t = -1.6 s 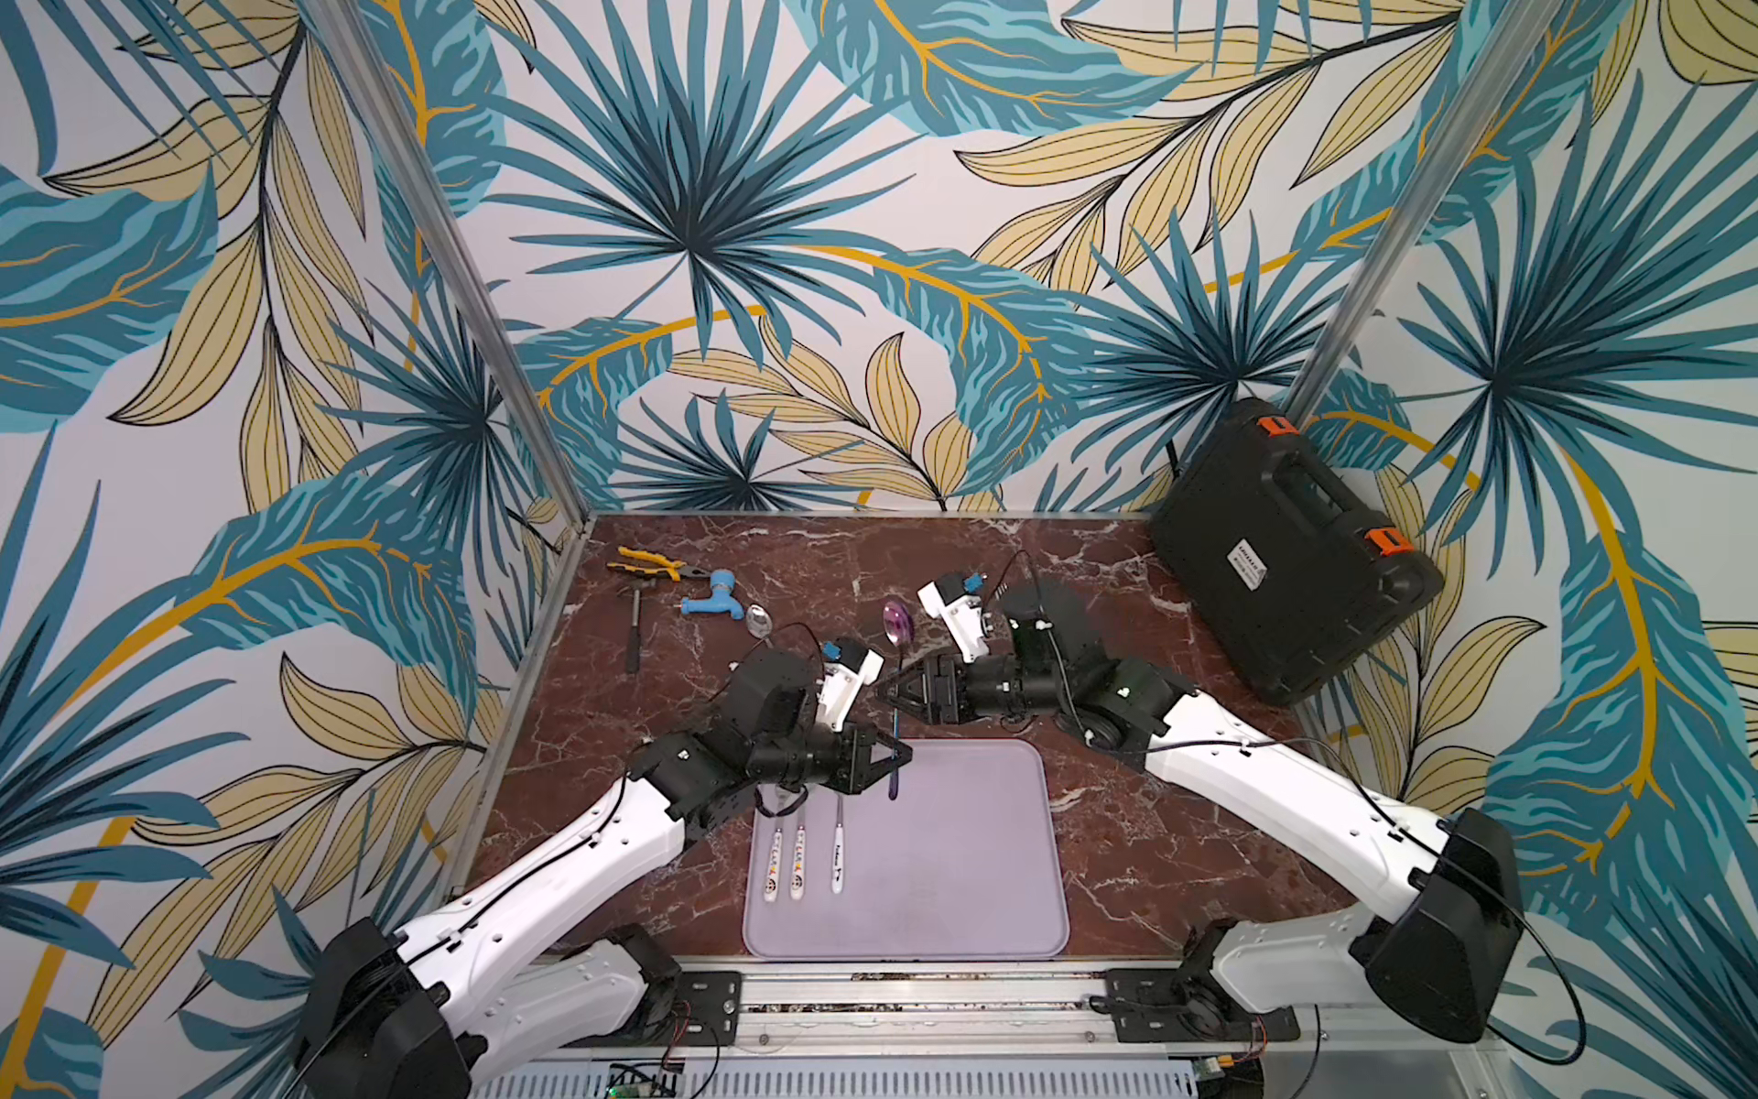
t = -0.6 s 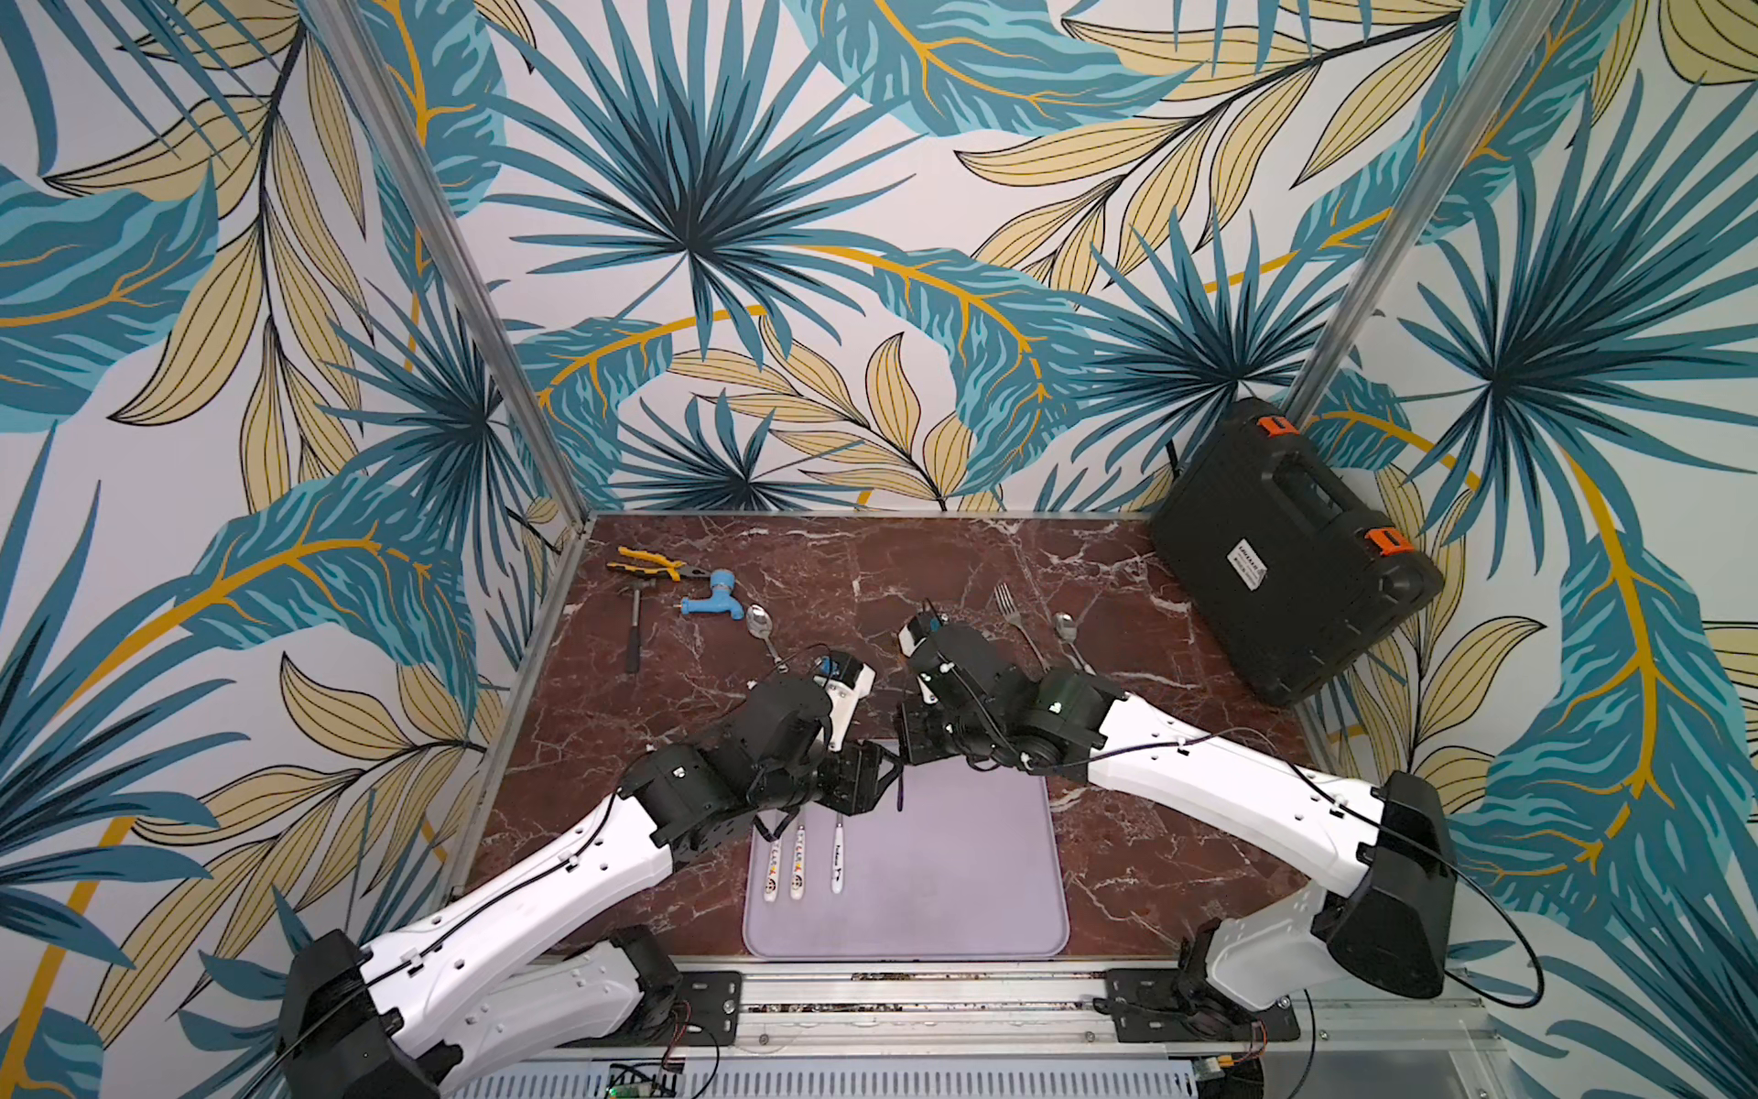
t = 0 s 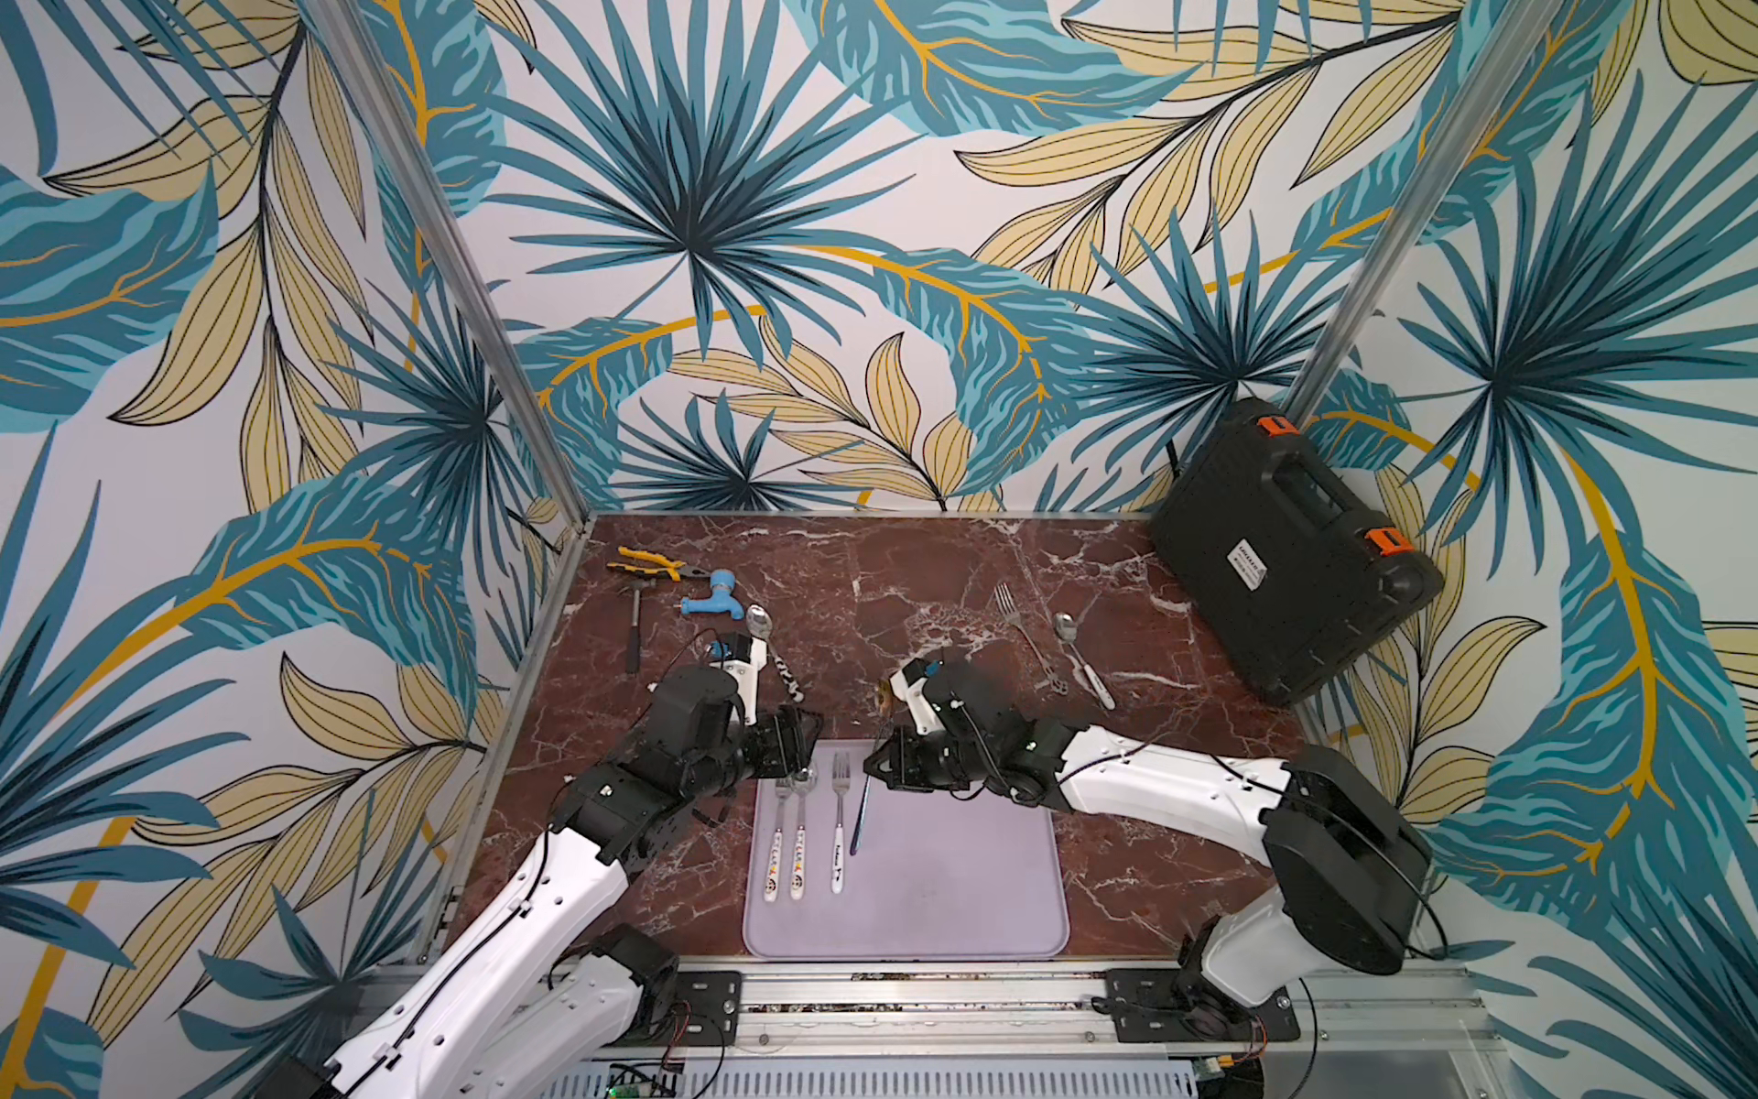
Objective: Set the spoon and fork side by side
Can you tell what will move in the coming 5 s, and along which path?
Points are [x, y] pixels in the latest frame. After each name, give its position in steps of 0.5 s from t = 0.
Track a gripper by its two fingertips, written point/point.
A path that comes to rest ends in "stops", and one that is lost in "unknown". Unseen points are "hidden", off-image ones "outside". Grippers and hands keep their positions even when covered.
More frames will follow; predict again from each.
iridescent spoon with blue handle: [868, 778] [866, 792] [864, 807] stops
left gripper: [816, 742]/[819, 714] [802, 738]/[805, 709] [788, 734]/[791, 705] [777, 731]/[779, 701] [775, 730]/[777, 701] [775, 728]/[775, 701] [777, 729]/[777, 701] [776, 732]/[774, 702] stops
right gripper: [865, 772]/[868, 761] [864, 789]/[867, 777] [863, 805]/[866, 792] [864, 819]/[867, 804] [867, 819]/[871, 799] [847, 813]/[843, 789] [829, 821]/[821, 800] [824, 820]/[818, 800] [821, 820]/[816, 801] [825, 814]/[819, 794] [833, 796]/[825, 775]

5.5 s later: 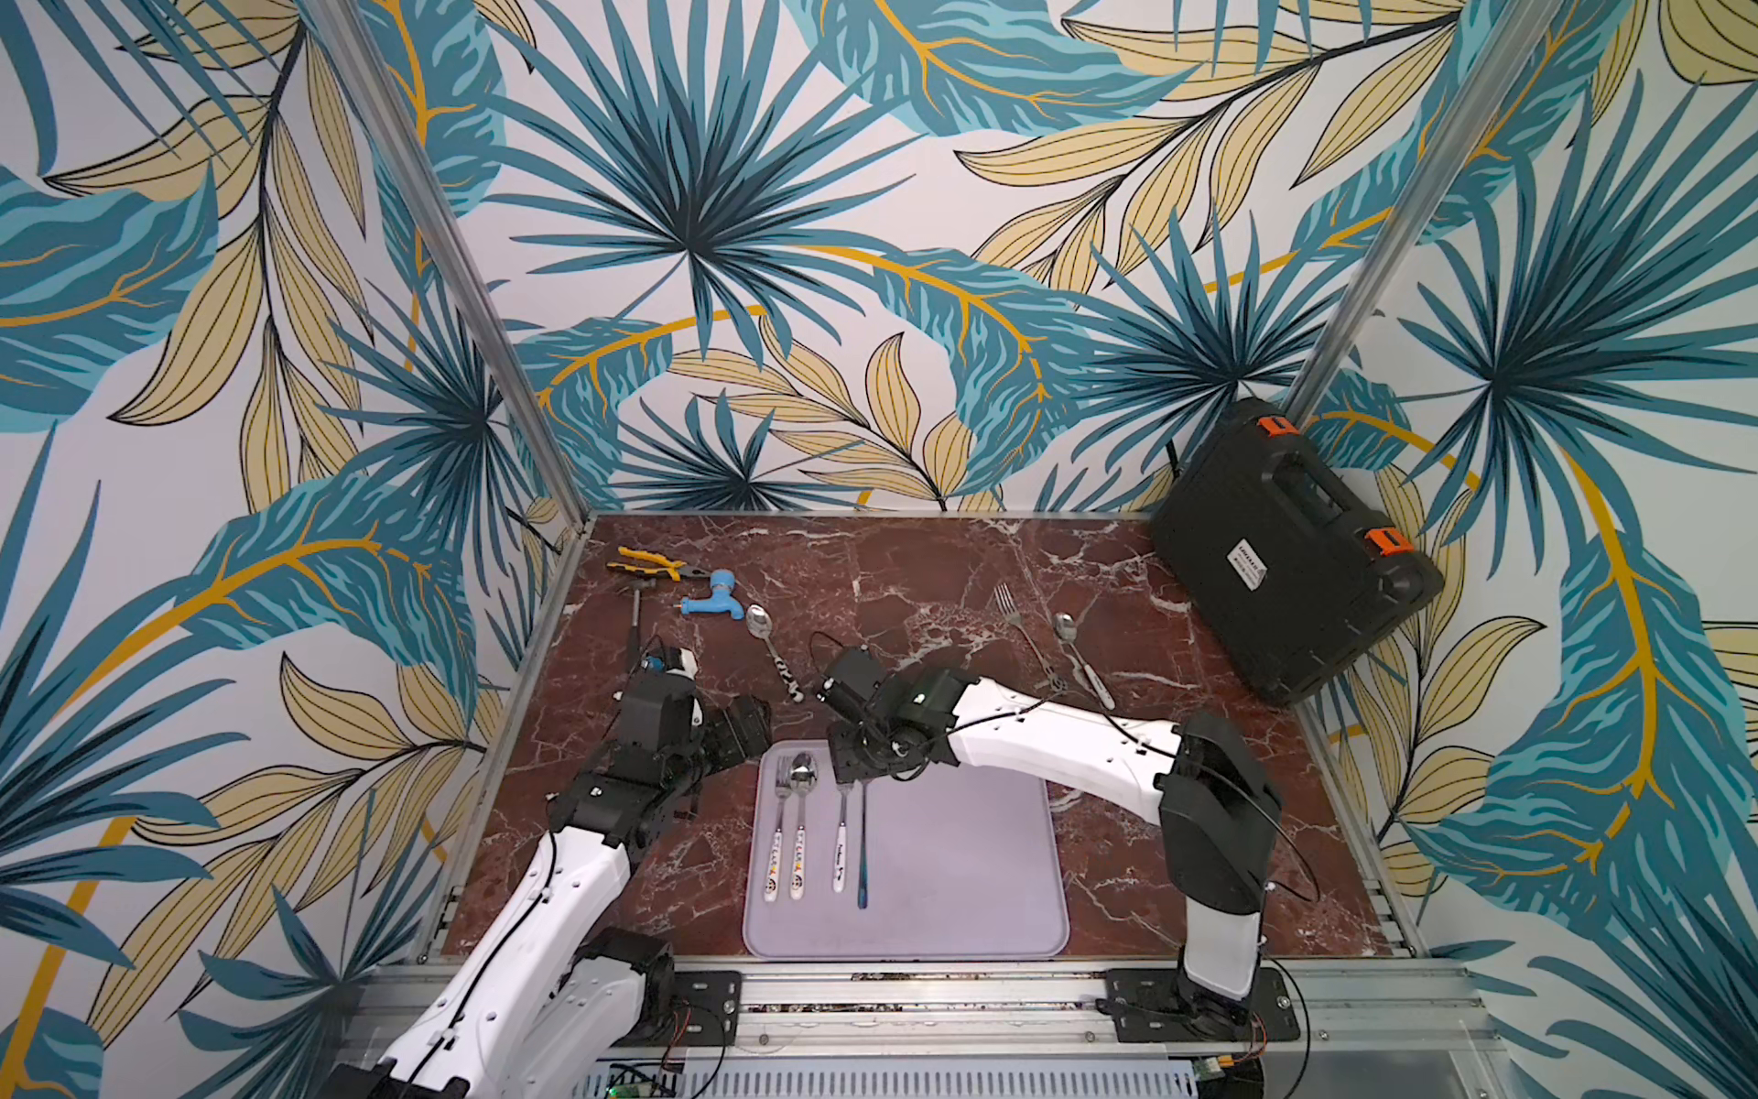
ornate silver fork: [1027, 637] [1027, 637] [1027, 637] [1030, 637] [1032, 637] [1035, 639] [1038, 643] [1025, 648] [959, 753] [901, 816] [900, 820]
left gripper: [769, 728]/[764, 698] [788, 698]/[772, 665] [799, 684]/[786, 651] [799, 677]/[786, 644] stops
right gripper: [840, 778]/[832, 756] [928, 695]/[926, 670] [1014, 668]/[1041, 668] [1017, 657]/[1042, 657] [1021, 647]/[1043, 647] [1025, 646]/[1044, 646] [1030, 651]/[1044, 651] [1014, 670]/[1030, 670] [950, 772]/[967, 772] [893, 838]/[909, 838] [902, 822]/[921, 822]

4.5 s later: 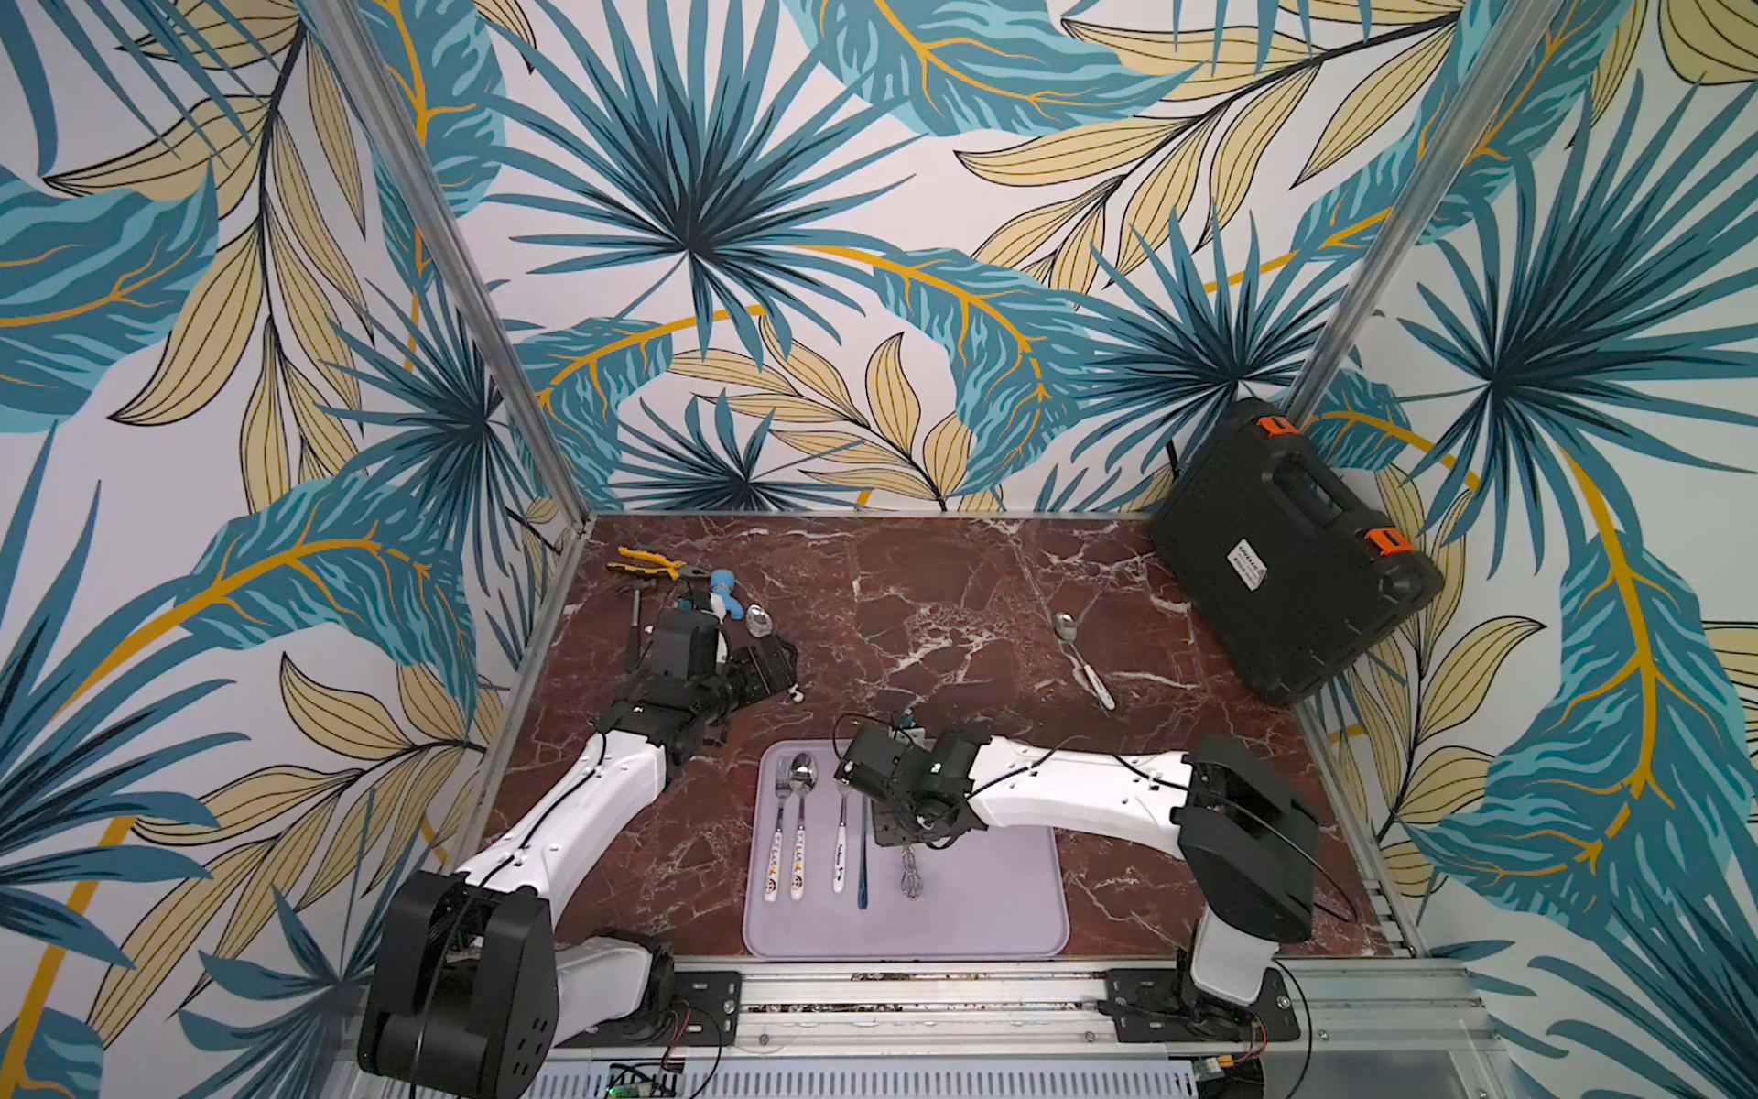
white-handled spoon: [1085, 659] [1085, 659] [1085, 659] [1085, 659] [1085, 659] [1085, 659] [1085, 659] [1082, 662] [1080, 662] [1082, 657] [1032, 693]
left gripper: [797, 668]/[783, 635] [796, 668]/[782, 635] [795, 668]/[781, 635] [794, 668]/[780, 635] [794, 669]/[780, 637] [788, 669]/[774, 636] [775, 665]/[758, 632] [747, 662]/[731, 626] [747, 665]/[731, 629] [753, 668]/[736, 632] [763, 672]/[747, 636]
right gripper: [893, 838]/[909, 838] [902, 822]/[921, 822] [910, 807]/[933, 807] [935, 779]/[960, 779] [1022, 704]/[1050, 706] [1074, 662]/[1104, 664] [1074, 668]/[1104, 670] [1077, 673]/[1099, 673] [1074, 673]/[1090, 673] [1077, 670]/[1093, 670] [1027, 718]/[1043, 718]

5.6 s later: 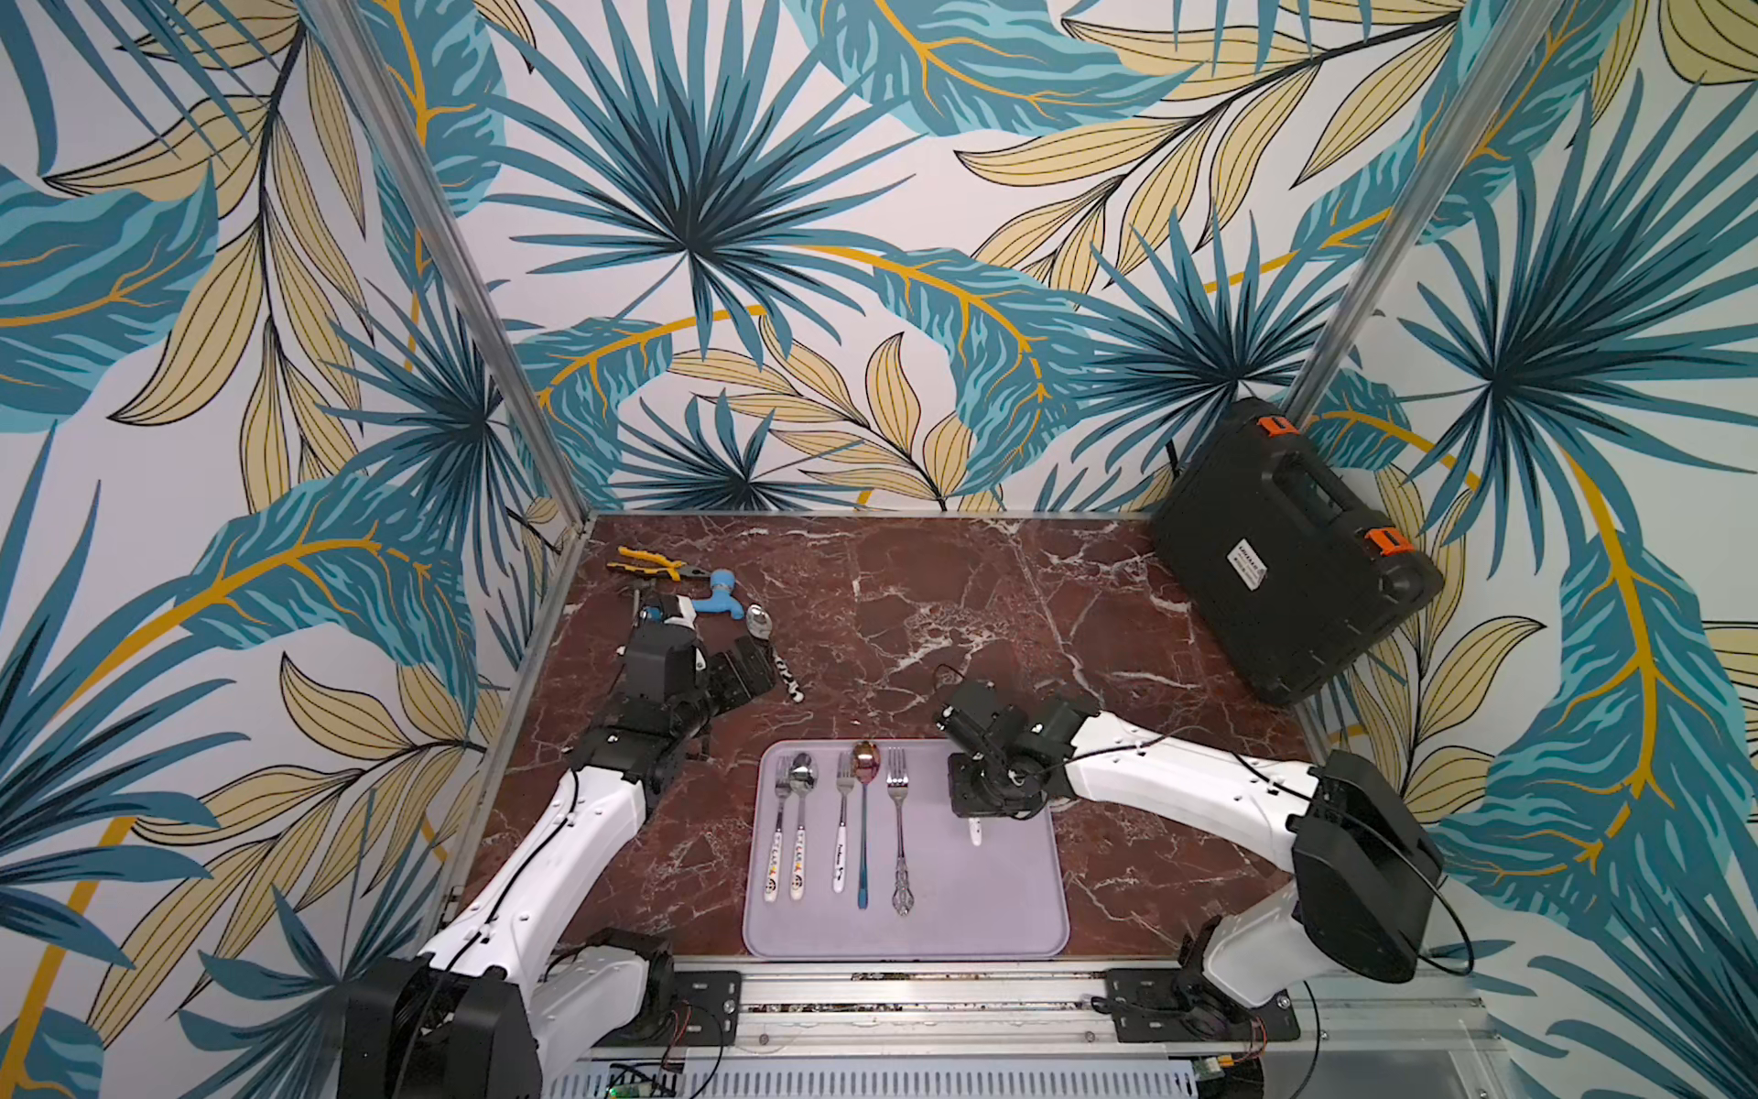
white-handled spoon: [970, 778] [953, 811] [949, 818] [940, 821] [927, 819] stops
right gripper: [964, 811]/[981, 811] [948, 846]/[964, 846] [944, 854]/[960, 854] [934, 857]/[951, 857] [921, 857]/[938, 857] [919, 857]/[937, 857] [915, 852]/[943, 854] [918, 830]/[953, 830] [912, 731]/[948, 731] [846, 668]/[840, 626] [890, 665]/[884, 624]

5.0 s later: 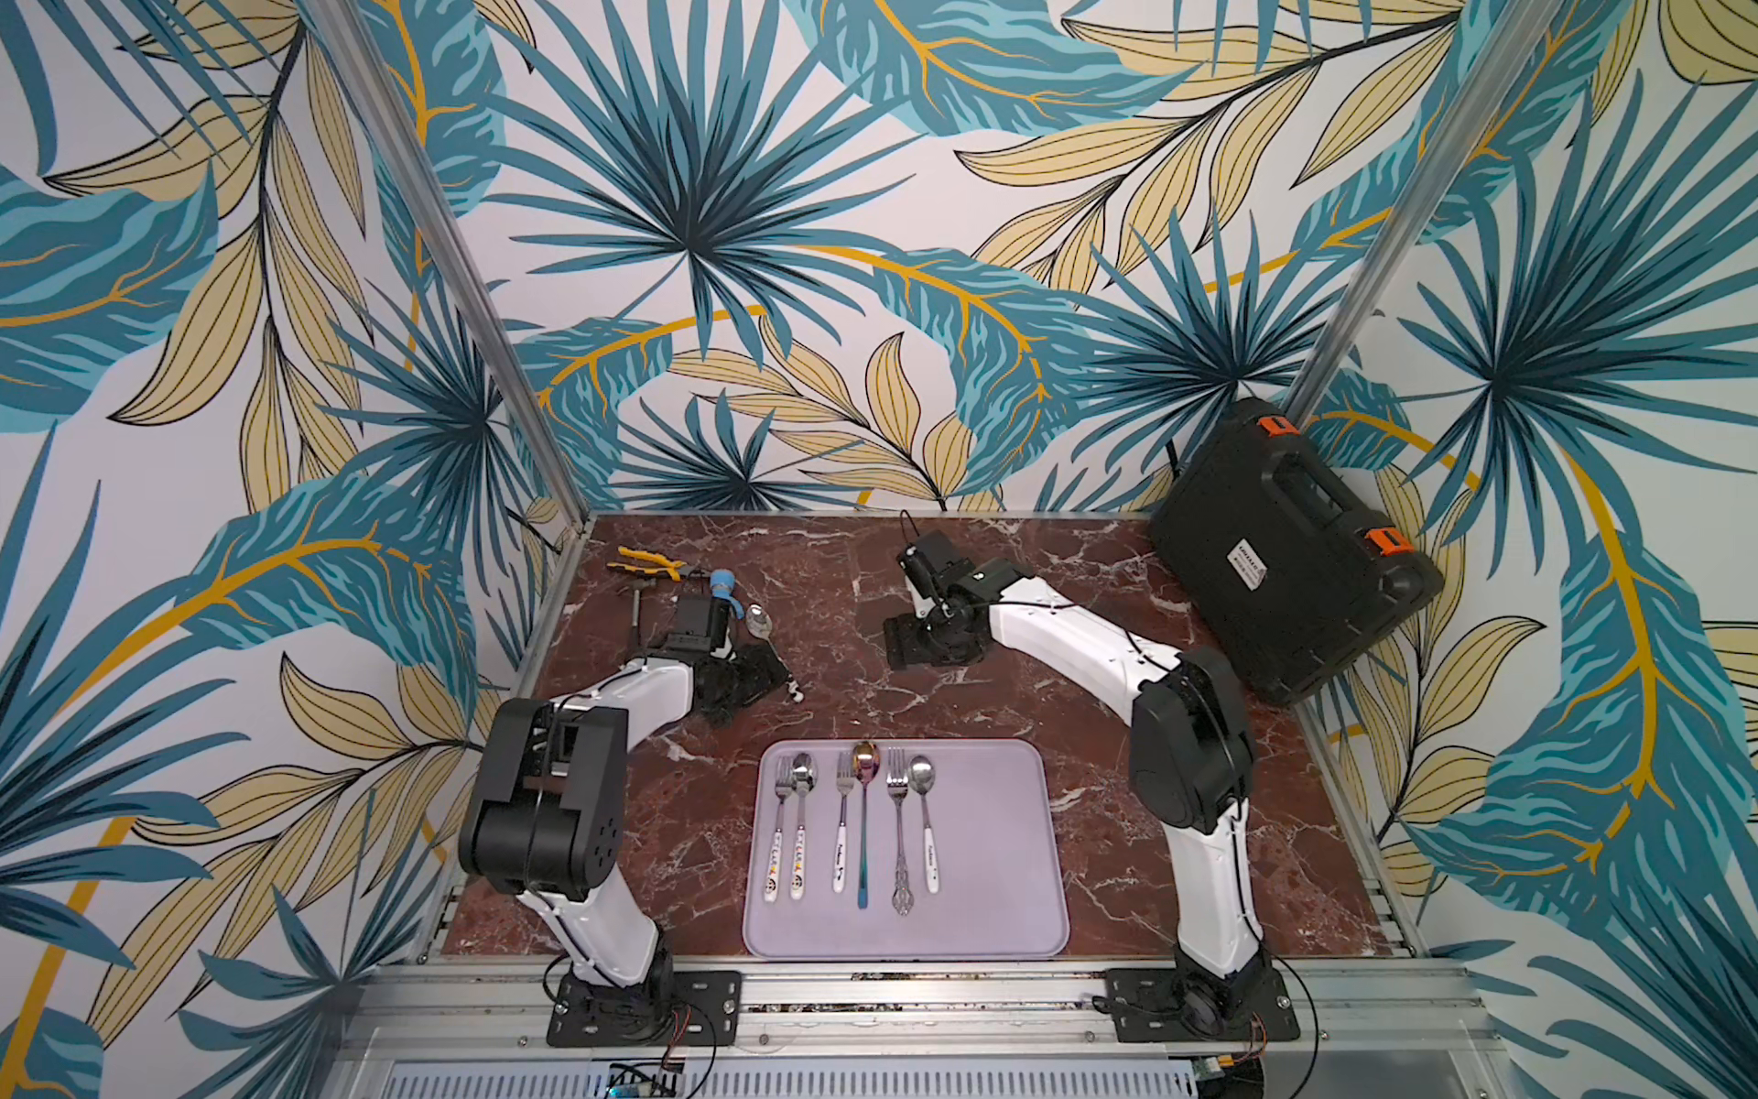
spoon with black-and-white handle: [775, 651] [775, 651] [778, 653] [795, 658] [858, 649] [950, 696] [989, 788] [994, 816] stops
left gripper: [786, 681]/[766, 651] [807, 670]/[771, 662] [811, 672]/[766, 679] [806, 678]/[789, 678] [866, 671]/[849, 671] [953, 729]/[936, 729] [989, 824]/[973, 824] [997, 858]/[981, 858] [997, 863]/[981, 863] [1003, 858]/[980, 858] [1046, 825]/[969, 820]
right gripper: [893, 665]/[887, 624] [954, 670]/[954, 625] [992, 695]/[993, 648] [1016, 707]/[1019, 657] [1052, 718]/[1060, 668] [1083, 725]/[1094, 676] [1099, 725]/[1110, 676] stops

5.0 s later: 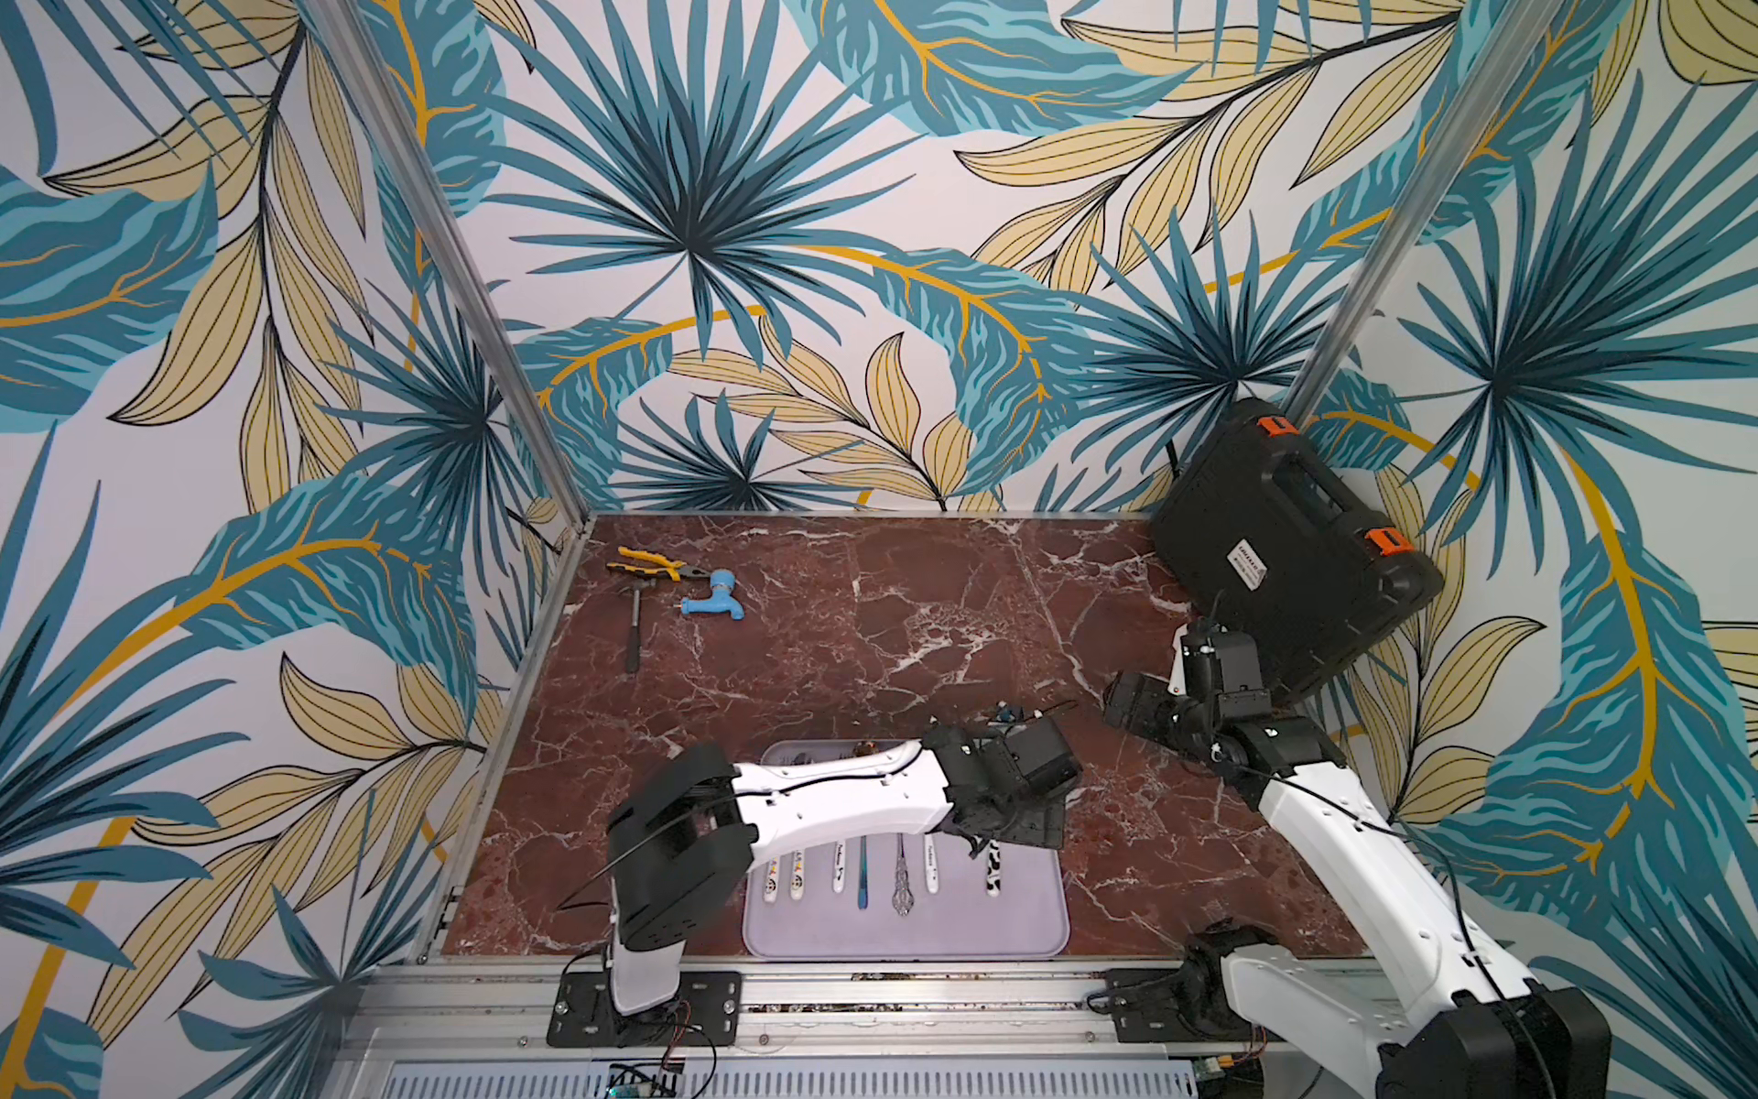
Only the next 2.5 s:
left gripper: [1052, 832]/[978, 830] [967, 714]/[835, 690] [861, 701]/[730, 689] [785, 694]/[669, 693] [740, 687]/[634, 692] [743, 679]/[638, 684]
right gripper: [1107, 720]/[1121, 670] [1126, 709]/[1137, 662] [1124, 694]/[1162, 664] [1117, 678]/[1193, 670] [1111, 668]/[1211, 673] [1106, 668]/[1209, 673]

